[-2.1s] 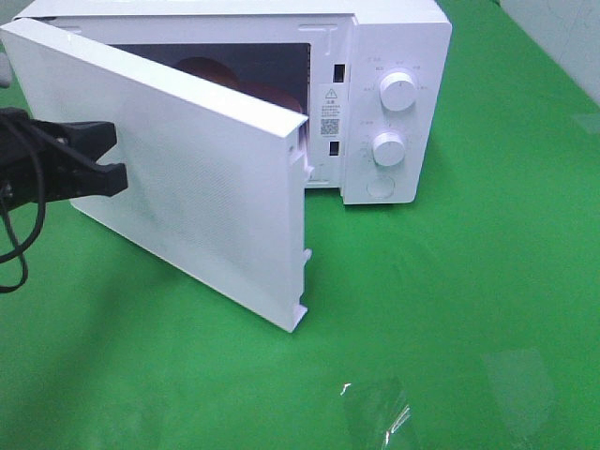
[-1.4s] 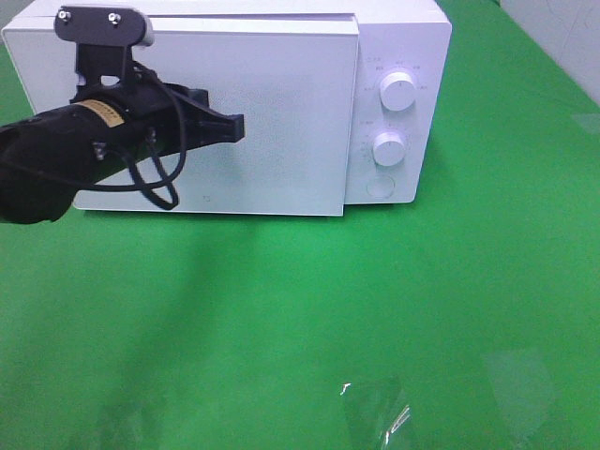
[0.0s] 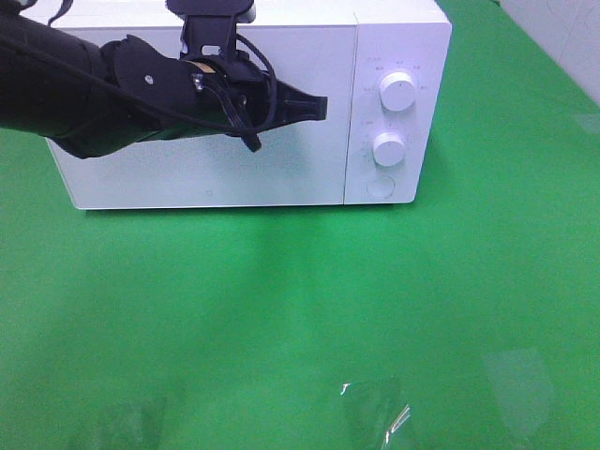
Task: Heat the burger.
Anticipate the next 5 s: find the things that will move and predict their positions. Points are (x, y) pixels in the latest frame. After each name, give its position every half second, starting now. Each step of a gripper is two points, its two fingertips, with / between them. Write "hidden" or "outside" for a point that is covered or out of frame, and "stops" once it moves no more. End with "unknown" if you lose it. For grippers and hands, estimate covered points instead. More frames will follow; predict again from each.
left gripper: (255, 74)/(263, 76) (352, 198)/(364, 202) (223, 194)/(234, 199) outside outside outside outside outside outside outside outside

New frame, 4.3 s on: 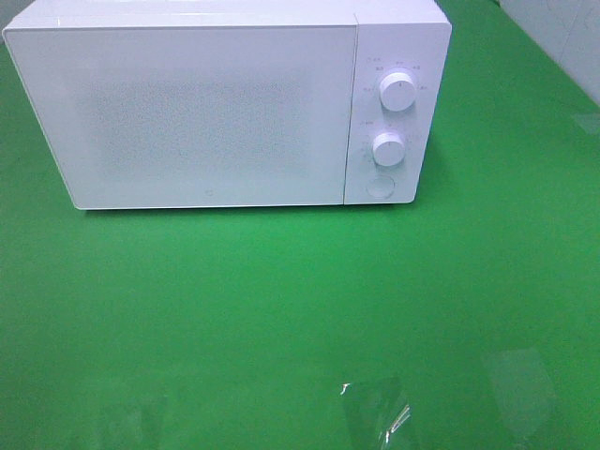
right gripper: outside outside outside outside outside (561, 105)/(594, 99) (522, 102)/(562, 101) (451, 124)/(505, 129) (395, 138)/(457, 143) (366, 142)/(428, 145) (356, 144)/(420, 147)

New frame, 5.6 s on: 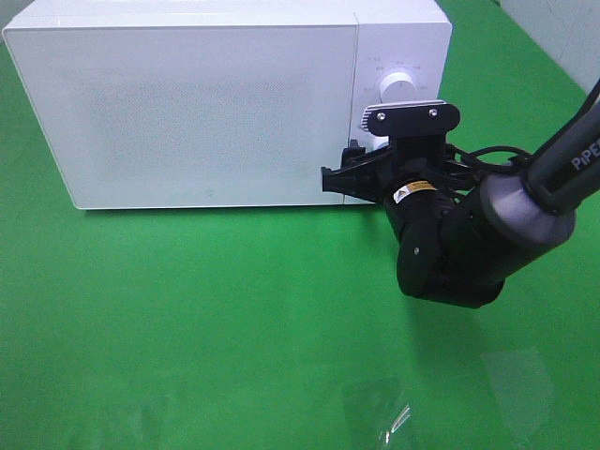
right gripper: (354, 145)/(418, 148) (369, 146)/(407, 148) (373, 144)/(402, 151) (376, 140)/(401, 156) (381, 137)/(396, 160) (388, 134)/(388, 163) (393, 133)/(382, 165) (394, 133)/(382, 166) (388, 132)/(377, 167) (363, 129)/(356, 180) (358, 143)/(360, 180)

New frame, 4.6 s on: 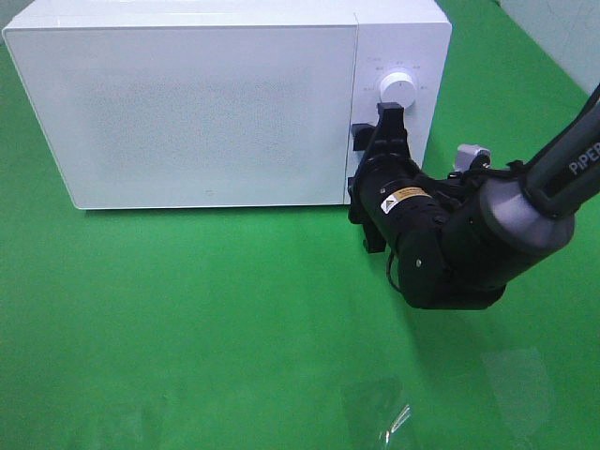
right gripper: (360, 129)/(353, 183) (358, 146)/(361, 179) (361, 160)/(372, 175) (374, 168)/(389, 170) (386, 176)/(405, 166) outside outside outside outside outside outside

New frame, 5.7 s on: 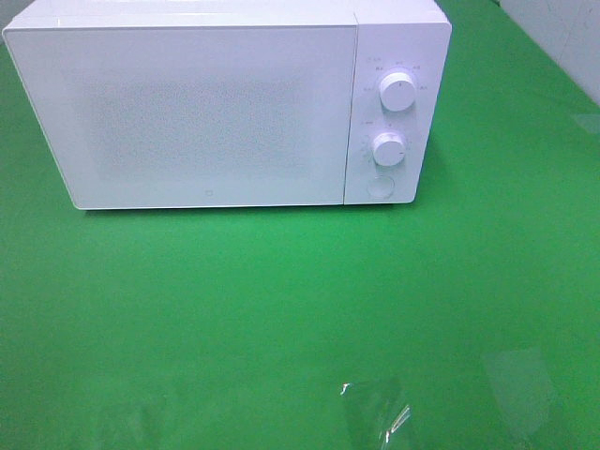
right gripper: outside outside outside outside (554, 111)/(559, 100) (493, 111)/(497, 100) (448, 120)/(453, 111) (422, 129)/(428, 120) (407, 139)/(412, 133) (408, 152)/(411, 152) (408, 166)/(410, 171)

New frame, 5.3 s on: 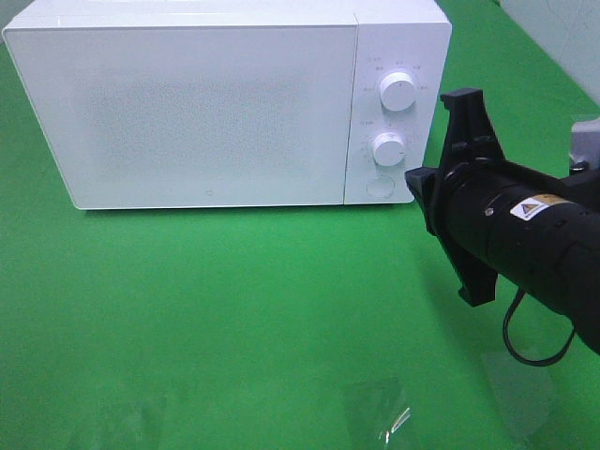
white microwave door: (192, 116) (192, 116) (192, 116) (192, 116) (192, 116) (192, 116) (192, 116) (192, 116) (165, 146) (138, 176) (111, 206)
right gripper: (409, 173)/(410, 182) (406, 189)/(407, 197) (403, 205)/(404, 213) (392, 191)/(393, 198) (384, 184)/(385, 190) (375, 183)/(375, 189) (380, 184)/(380, 190) (376, 181)/(376, 188) stops

